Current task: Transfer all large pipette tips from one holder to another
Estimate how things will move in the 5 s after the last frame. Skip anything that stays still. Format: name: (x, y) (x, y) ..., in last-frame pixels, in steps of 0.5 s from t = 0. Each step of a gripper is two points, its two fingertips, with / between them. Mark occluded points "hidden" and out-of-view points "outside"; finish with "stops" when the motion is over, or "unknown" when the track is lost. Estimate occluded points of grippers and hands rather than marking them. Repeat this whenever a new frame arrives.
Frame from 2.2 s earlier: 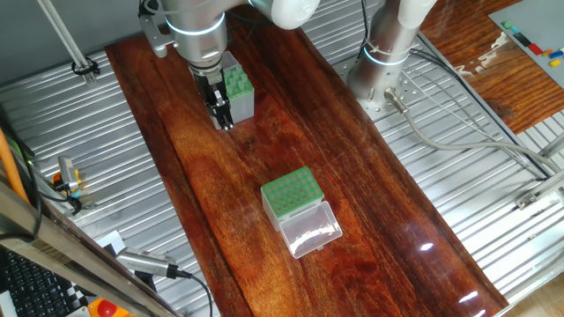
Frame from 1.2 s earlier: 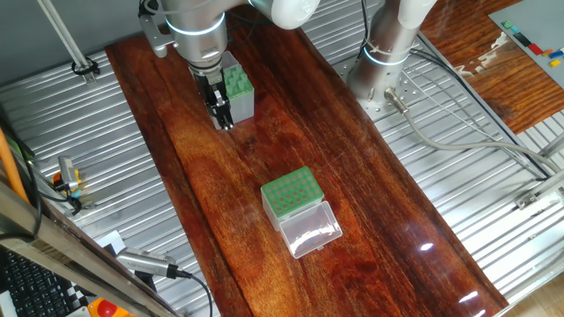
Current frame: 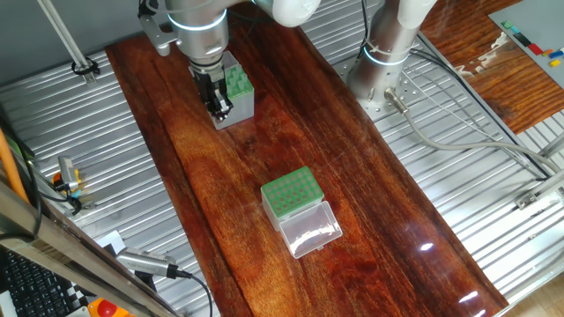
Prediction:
gripper: (220, 122)/(214, 113) (218, 117)/(218, 117) (218, 117)/(218, 117) (219, 116)/(219, 116) (209, 100)/(209, 100) (203, 92)/(203, 92) stops

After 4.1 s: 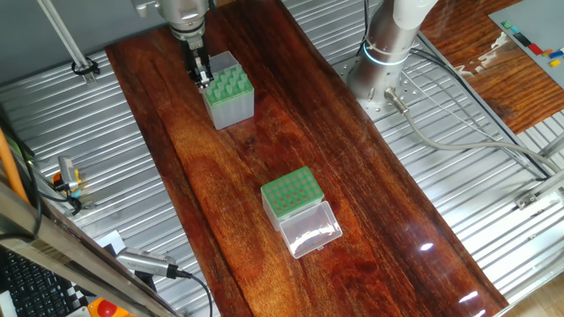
gripper: (202, 90)/(202, 90) (203, 89)/(203, 89) (203, 89)/(203, 89) (197, 84)/(197, 83) (197, 79)/(193, 70) (196, 80)/(192, 70) (199, 85)/(197, 80) (203, 87)/(200, 82) (203, 87)/(200, 82) (207, 90)/(204, 85) (208, 91)/(205, 86)

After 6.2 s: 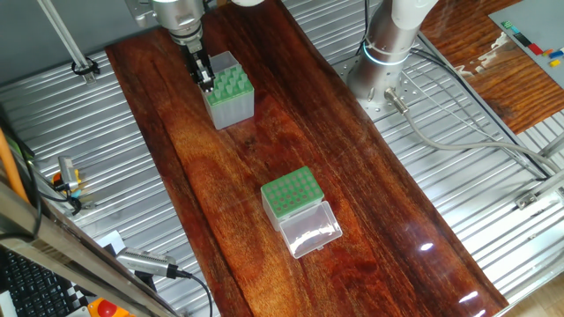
large clear pipette tip: (211, 101) (211, 101) (211, 101) (211, 101) (212, 96) (209, 90) (207, 88) (206, 87) (206, 85) (206, 81) (207, 79)
gripper: (208, 93)/(205, 88) (208, 93)/(205, 88) (208, 94)/(205, 89) (206, 92)/(205, 90) (207, 85)/(205, 83) (203, 80)/(202, 78) (202, 78)/(200, 76) (201, 78)/(199, 76) (200, 77)/(198, 75) (200, 72)/(198, 70) (202, 70)/(200, 67)

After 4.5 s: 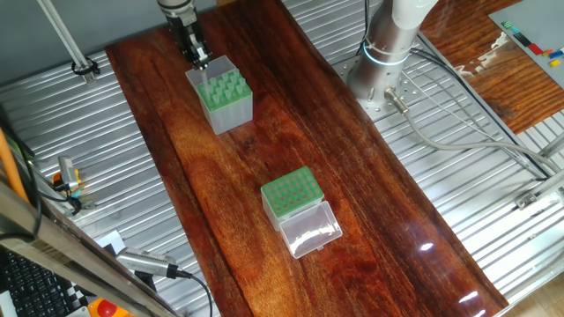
large clear pipette tip: (206, 81) (207, 79) (206, 77) (205, 74) (205, 72) (205, 72) (205, 73) (206, 82) (206, 88) (211, 90) (232, 102)
gripper: (201, 71)/(199, 69) (202, 69)/(200, 67) (201, 66)/(199, 64) (201, 62)/(199, 60) (200, 61)/(198, 58) (200, 61)/(198, 59) (200, 61)/(198, 59) (202, 75)/(200, 73) (202, 76)/(200, 73) (206, 78)/(204, 76) (242, 93)/(239, 91)

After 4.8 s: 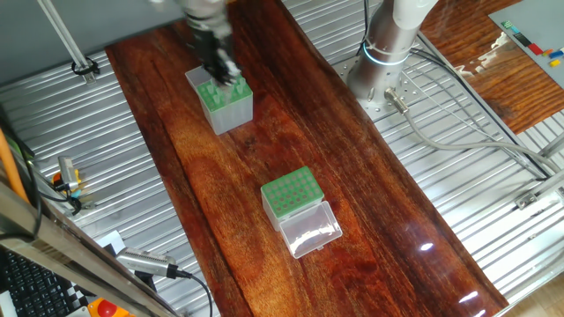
large clear pipette tip: (227, 100) (239, 106) (248, 111) (271, 126) (275, 126) (275, 122) (274, 116) (272, 112) (289, 130) (297, 141) (301, 147)
gripper: (226, 88)/(223, 85) (247, 96)/(245, 94) (248, 97)/(246, 95) (276, 115)/(273, 113) (279, 117)/(277, 114) (271, 99)/(269, 96) (270, 97)/(268, 95) (271, 96)/(268, 94) (289, 113)/(287, 111) (298, 129)/(296, 127) (299, 131)/(296, 128)

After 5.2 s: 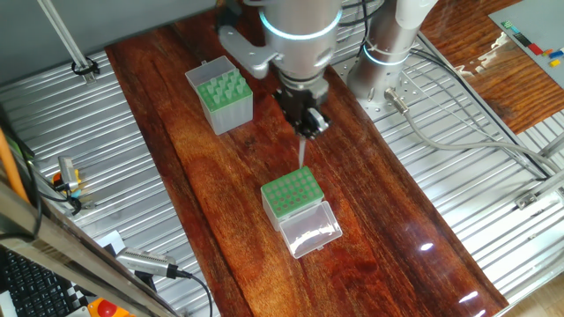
large clear pipette tip: (302, 150) (312, 166) (313, 166) (314, 165) (314, 168) (320, 171) (321, 172) (322, 173) (321, 174) (319, 177) (316, 180)
gripper: (304, 136)/(301, 133) (312, 152)/(310, 149) (314, 154)/(311, 151) (315, 152)/(312, 149) (316, 157)/(313, 155) (323, 158)/(320, 155) (325, 158)/(322, 155) (325, 160)/(322, 157) (324, 162)/(322, 160) (322, 165)/(319, 162) (317, 170)/(315, 167)

